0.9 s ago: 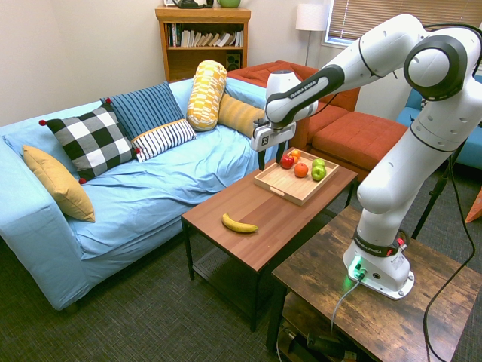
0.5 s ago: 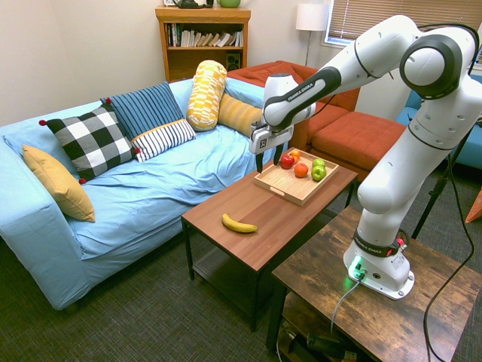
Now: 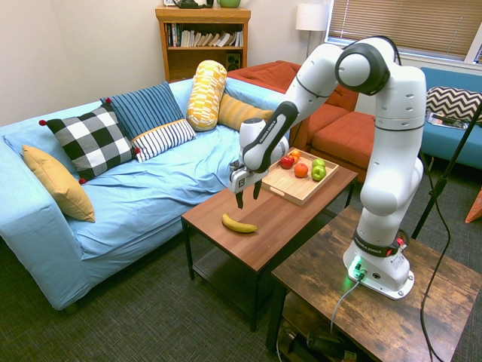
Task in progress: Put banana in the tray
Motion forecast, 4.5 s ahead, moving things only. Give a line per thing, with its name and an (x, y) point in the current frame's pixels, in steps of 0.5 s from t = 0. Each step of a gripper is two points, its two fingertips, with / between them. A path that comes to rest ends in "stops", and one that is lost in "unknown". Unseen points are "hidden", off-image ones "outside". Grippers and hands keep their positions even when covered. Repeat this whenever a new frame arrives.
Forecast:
yellow banana: (239, 225) (239, 225) (239, 225) (239, 225) (244, 213) (260, 174) (282, 169) (291, 173) (290, 183) (290, 185)
robot gripper: (241, 208)/(255, 198) (236, 219)/(250, 209) (230, 229)/(244, 220) (232, 231)/(241, 224) (238, 217)/(243, 211) (253, 176)/(260, 171) (274, 171)/(281, 167) (284, 174)/(291, 171) (284, 184)/(291, 181) (283, 186)/(292, 182)

